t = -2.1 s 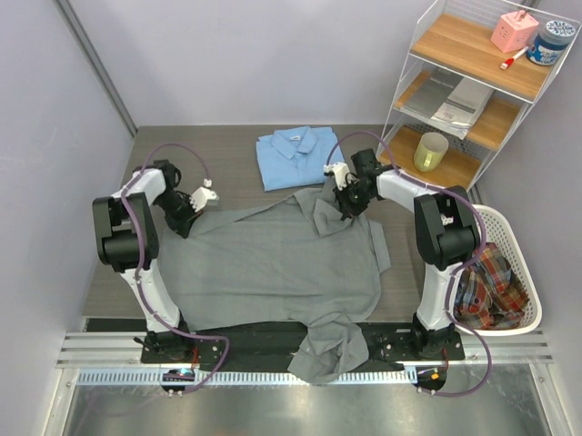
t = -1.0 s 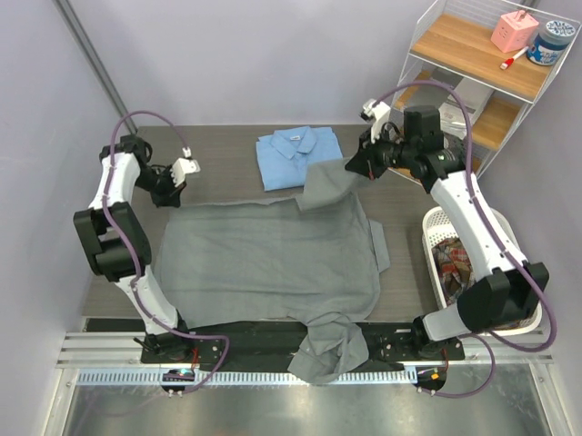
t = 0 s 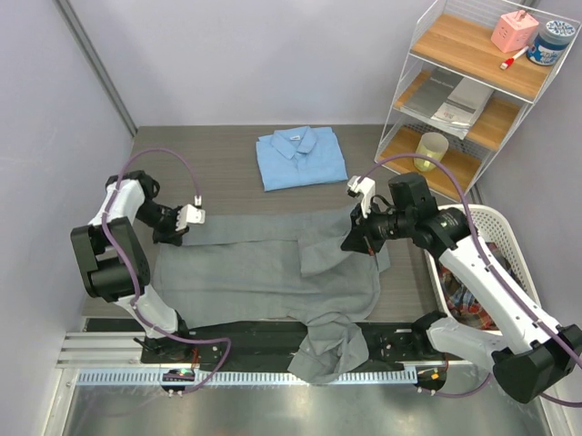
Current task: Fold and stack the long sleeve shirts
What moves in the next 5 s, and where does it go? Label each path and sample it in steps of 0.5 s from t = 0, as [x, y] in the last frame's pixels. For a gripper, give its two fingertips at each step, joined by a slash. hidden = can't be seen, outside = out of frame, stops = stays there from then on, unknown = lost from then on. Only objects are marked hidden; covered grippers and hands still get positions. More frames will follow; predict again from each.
robot's left gripper: [181, 245]/[181, 246] [180, 244]/[180, 246] [183, 199]/[189, 221] [201, 193]/[213, 219] [254, 229]/[257, 258] [273, 241]/[273, 241] [271, 273]/[270, 275] [298, 284]/[294, 297] [300, 258]/[299, 270] [306, 270]/[301, 281] [310, 271]/[304, 286]
robot's right gripper: [342, 246]/[342, 246] [337, 258]/[337, 257] [306, 260]/[306, 260] [284, 249]/[284, 249] [268, 235]/[268, 234] [271, 238]/[272, 230] [328, 201]/[335, 193] [352, 218]/[358, 216] [345, 217]/[352, 214] [341, 237]/[345, 235] [344, 248]/[348, 247]

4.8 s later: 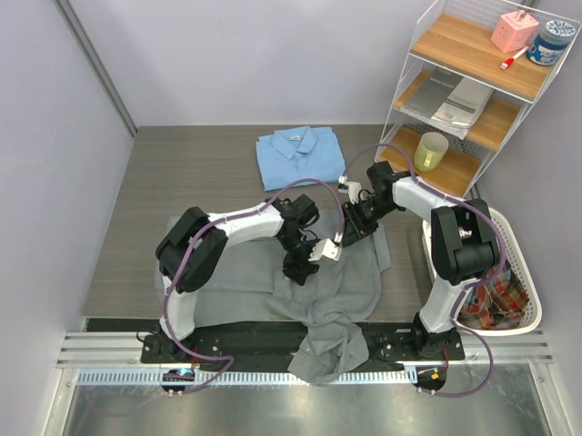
robot's left gripper: [309, 272]/[304, 285] [309, 275]/[305, 286] [304, 285]/[304, 286] [290, 255]/[290, 255] [233, 229]/[233, 229] [201, 234]/[201, 234] [217, 240]/[218, 240] [242, 246]/[243, 246] [278, 247]/[285, 251] [262, 218]/[264, 234] [277, 233]/[275, 246]
robot's right gripper: [343, 245]/[347, 244] [346, 252]/[349, 251] [347, 253]/[350, 252] [345, 247]/[351, 244] [347, 246]/[356, 240] [348, 244]/[357, 238] [340, 229]/[348, 222] [316, 221]/[323, 214] [319, 228]/[327, 223] [323, 235]/[330, 230] [329, 242]/[337, 237]

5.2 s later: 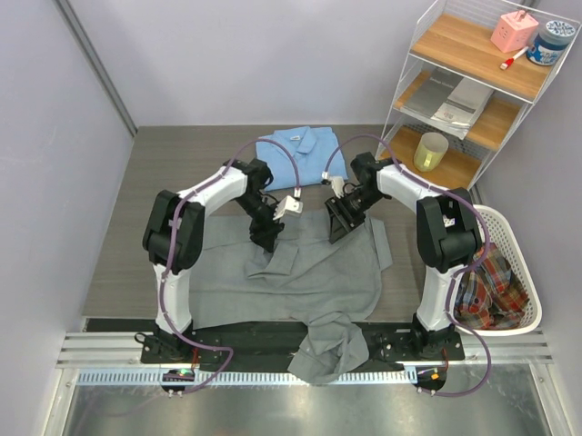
robot's left gripper: [276, 239]/[273, 251] [271, 244]/[269, 252] [263, 243]/[263, 244] [247, 246]/[248, 250] [258, 226]/[260, 236] [266, 234]/[267, 246] [261, 244]/[261, 250] [248, 237]/[248, 237] [274, 236]/[273, 249] [276, 248]/[276, 249] [246, 233]/[246, 233]
robot's right gripper: [331, 241]/[339, 237] [335, 241]/[342, 237] [336, 240]/[344, 235] [337, 235]/[344, 230] [324, 219]/[332, 211] [318, 234]/[326, 226] [324, 238]/[325, 236] [327, 240]/[327, 240] stops

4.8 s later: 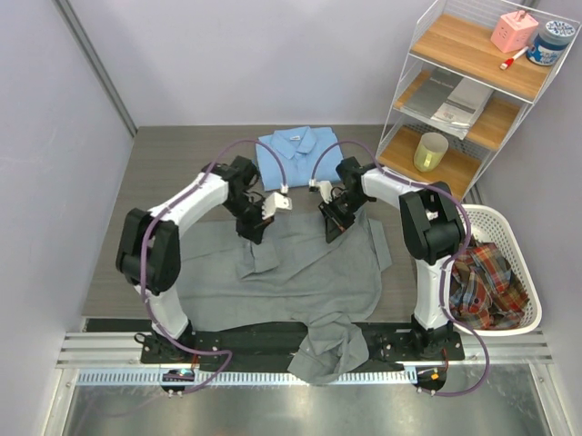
grey long sleeve shirt: [277, 277] [277, 277] [276, 277] [276, 277] [276, 277] [276, 277] [276, 277] [276, 277] [276, 276] [278, 263] [279, 247]
robot's left gripper: [260, 242]/[260, 242] [206, 234]/[206, 234] [186, 252]/[186, 252] [186, 239]/[197, 239] [202, 251]/[212, 251] [208, 249]/[209, 249] [190, 255]/[190, 255] [178, 251]/[188, 251] [190, 261]/[199, 262] [191, 229]/[197, 230] [195, 220]/[205, 225]
robot's right gripper: [328, 241]/[328, 241] [331, 241]/[331, 241] [333, 239]/[333, 239] [329, 232]/[329, 231] [329, 231]/[330, 231] [329, 232]/[330, 231] [327, 236]/[329, 233] [334, 224]/[339, 220] [347, 240]/[349, 238] [344, 216]/[348, 212] [350, 225]/[356, 219]

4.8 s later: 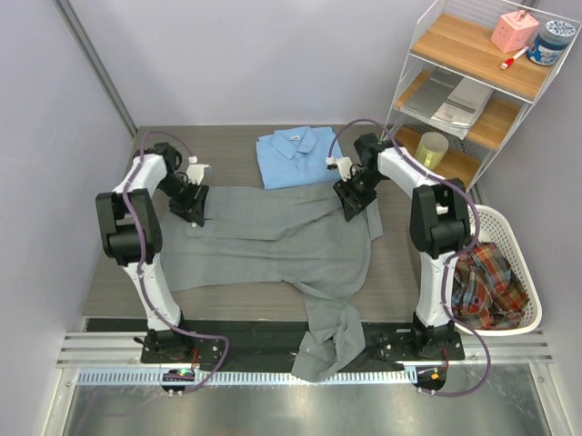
robot's left gripper: [193, 222]/[204, 224] [197, 259]/[204, 266] [258, 259]/[257, 275] [367, 291]/[354, 306] [354, 311]/[340, 323] [340, 315]/[340, 315] [282, 313]/[282, 314] [265, 304]/[253, 327] [236, 248]/[246, 272] [193, 267]/[201, 280] [183, 279]/[190, 294]
robot's right gripper: [346, 220]/[354, 214] [358, 258]/[364, 252] [356, 272]/[362, 266] [351, 272]/[358, 270] [351, 272]/[358, 270] [352, 271]/[359, 270] [354, 271]/[362, 269] [357, 269]/[365, 266] [354, 260]/[359, 252] [346, 291]/[346, 278] [347, 296]/[347, 282]

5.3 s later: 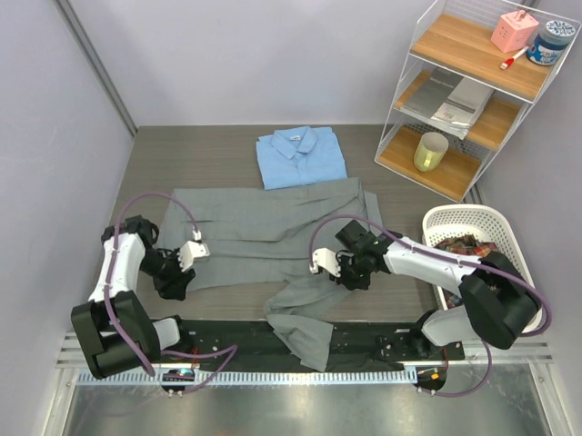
grey long sleeve shirt: [275, 248] [275, 248] [275, 248] [276, 244] [283, 239] stops
robot's left gripper: [182, 288]/[185, 299] [179, 289]/[181, 303] [178, 294]/[178, 294] [170, 268]/[170, 269] [174, 250]/[174, 250] [178, 244]/[178, 244] [179, 235]/[183, 243] [184, 251]/[184, 251] [181, 239]/[185, 246] [185, 241]/[189, 250] [184, 250]/[184, 250]
robot's right gripper: [349, 288]/[349, 288] [350, 286]/[350, 285] [352, 284]/[352, 284] [357, 272]/[357, 272] [345, 223]/[345, 223] [354, 226]/[354, 225] [355, 227]/[355, 227] [356, 230]/[356, 230] stops

